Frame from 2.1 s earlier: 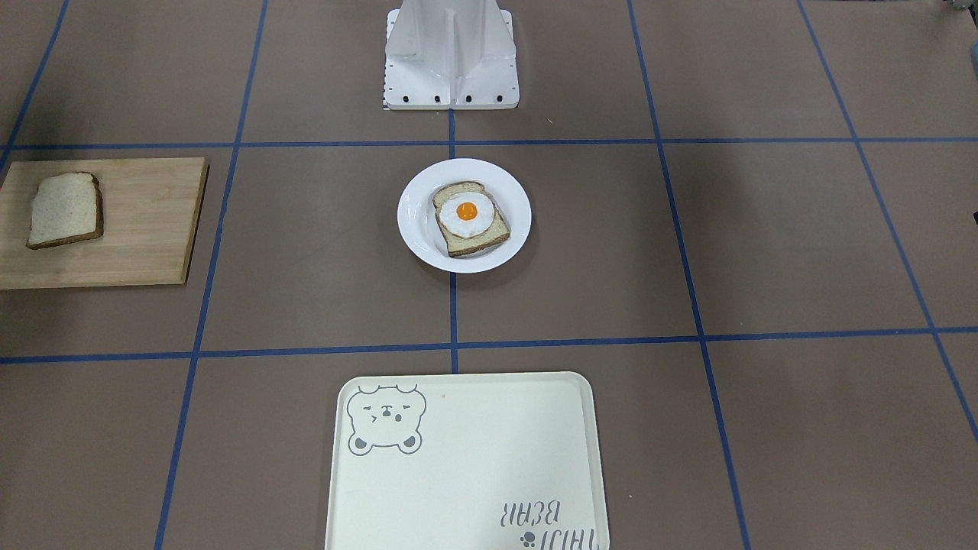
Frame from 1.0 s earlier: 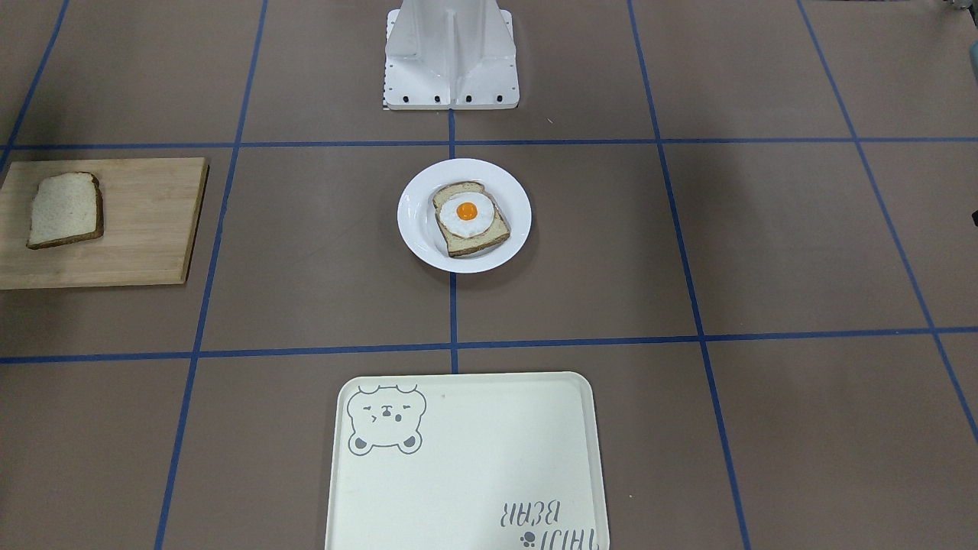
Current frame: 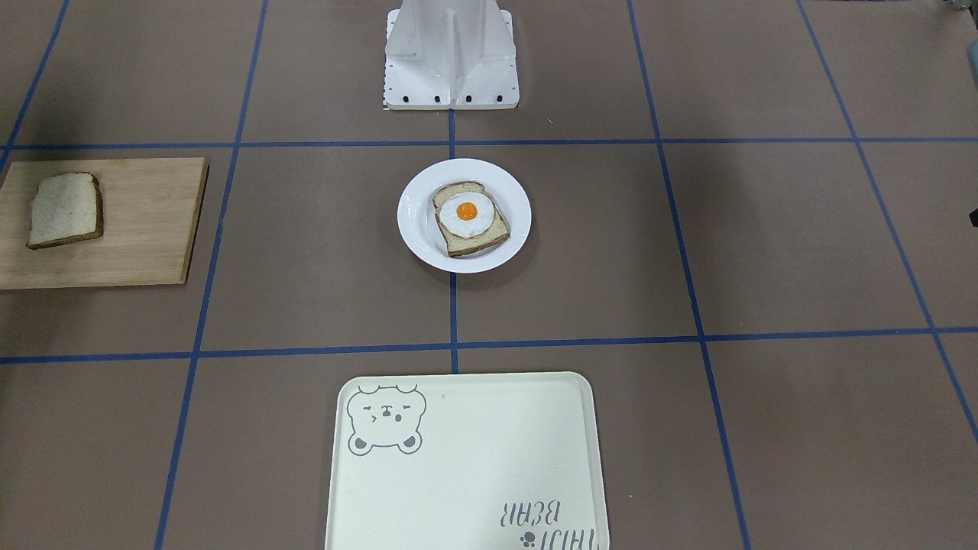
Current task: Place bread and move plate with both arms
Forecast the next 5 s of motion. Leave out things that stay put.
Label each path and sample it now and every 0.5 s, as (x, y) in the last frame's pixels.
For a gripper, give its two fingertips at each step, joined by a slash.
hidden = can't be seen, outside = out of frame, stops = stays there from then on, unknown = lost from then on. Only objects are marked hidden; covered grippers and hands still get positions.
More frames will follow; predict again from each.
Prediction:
robot's right gripper: outside (1, 210)/outside (36, 213)/outside (40, 229)/outside (42, 232)/(11, 242) (46, 231)/(15, 241) (44, 233)/(20, 240) (43, 233)/(23, 239) (43, 233)/(25, 238) (42, 232)/(27, 236) (37, 232)/(34, 233)

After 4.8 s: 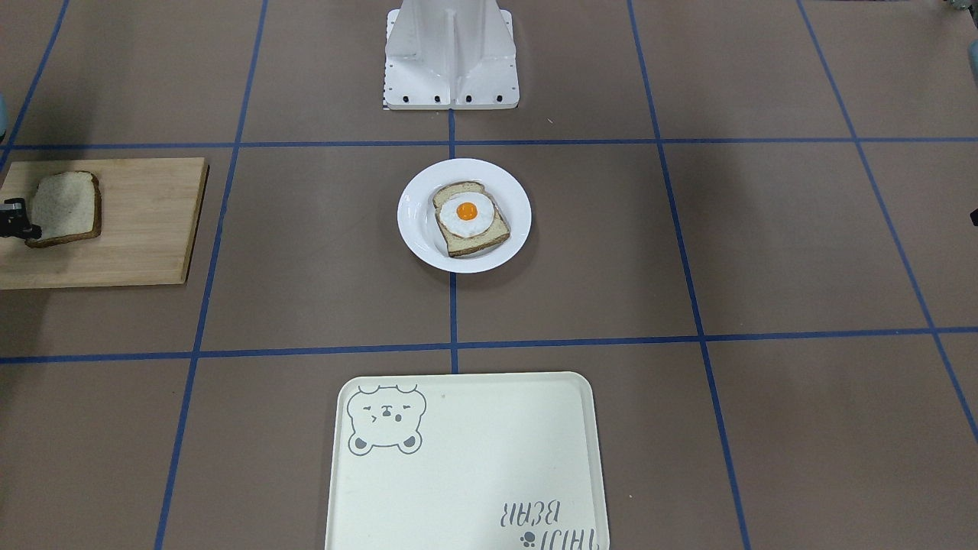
plain bread slice: (64, 208) (105, 208) (146, 209) (187, 209) (292, 204) (399, 198) (458, 197) (466, 201) stops
robot's left gripper: outside/(975, 223) outside/(976, 224) outside/(976, 224) outside/(975, 225) outside/(976, 225) outside/(976, 225) outside/(976, 224) outside/(976, 223) outside/(976, 223) outside/(975, 224) (963, 250)/(905, 243)
robot's right gripper: (36, 233)/(33, 234) (40, 226)/(37, 227) (65, 224)/(64, 225) (141, 223)/(140, 224) (310, 204)/(309, 204) (408, 196)/(407, 197) (437, 203)/(436, 203) (448, 212)/(447, 213) (452, 218)/(449, 219) (464, 218)/(428, 230) (417, 240)/(369, 254)

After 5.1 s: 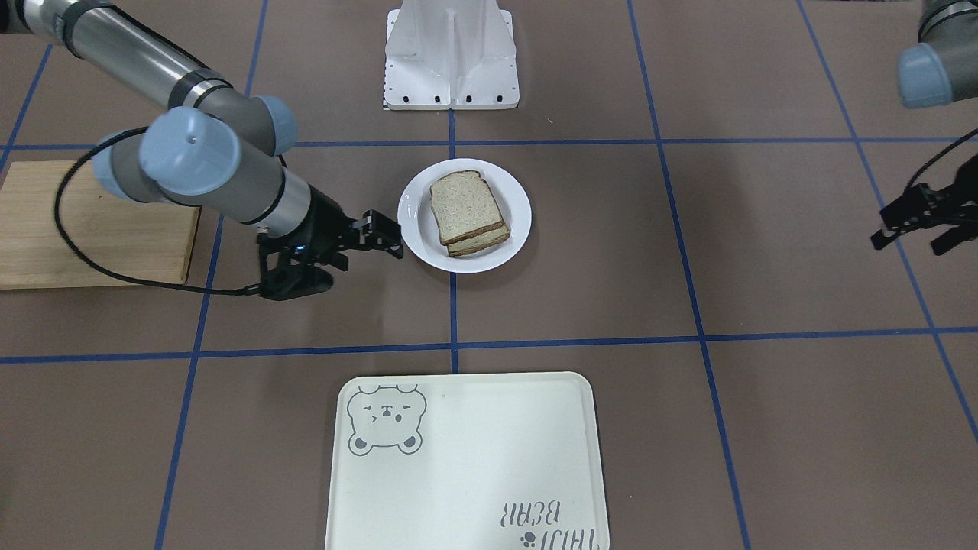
robot's left gripper: (927, 251)/(872, 245) (726, 235)/(679, 235) (605, 209)/(565, 207) (557, 215)/(527, 212) (541, 211)/(512, 208) (535, 205)/(508, 202) (526, 200)/(502, 197) (521, 197)/(499, 195) (514, 196)/(499, 194) stops
robot's right gripper: (395, 251)/(346, 263) (256, 288)/(198, 298) (96, 290)/(32, 304) (56, 283)/outside stops

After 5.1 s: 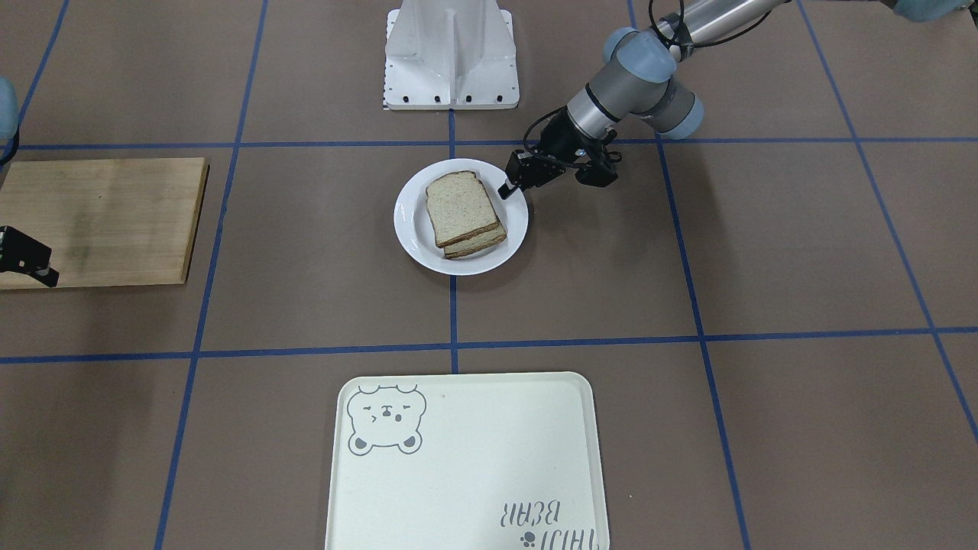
plain bread slice: (462, 209) (455, 208) (441, 215) (436, 242) (460, 322) (462, 372) (464, 422) (466, 466) stops
white round plate: (462, 217) (456, 216) (446, 220) (446, 244) (471, 323) (473, 369) (475, 416) (477, 457) stops
bread slice with fried egg: (466, 220) (462, 219) (452, 223) (452, 247) (478, 323) (479, 369) (480, 415) (481, 455) stops
robot's left gripper: (508, 197)/(499, 195) (501, 192)/(498, 191) (492, 181)/(491, 180) (487, 199)/(486, 198) (510, 287)/(509, 287) (511, 374)/(511, 375) (499, 394)/(499, 395) (495, 392)/(494, 393) (496, 369)/(490, 381) (536, 307)/(529, 318) (632, 302)/(613, 297)

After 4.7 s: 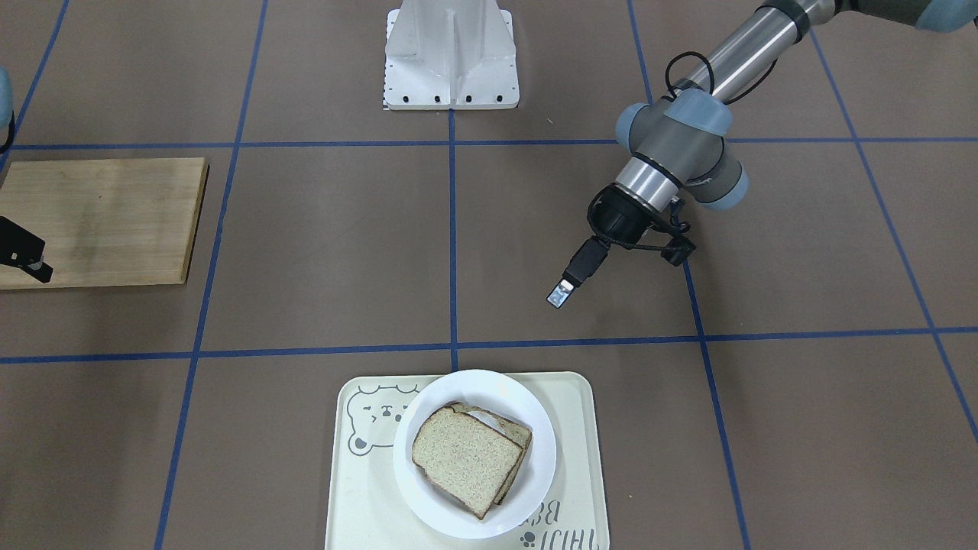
robot's left gripper: (560, 298)/(553, 305) (684, 318)/(656, 310) (870, 347)/(812, 341) outside/(956, 312) outside/(963, 249) outside/(953, 218) outside/(949, 221) outside/(951, 221) outside/(950, 218) stops
robot's right gripper: (47, 277)/outside (31, 286)/outside (16, 292)/outside outside outside outside outside outside outside outside outside

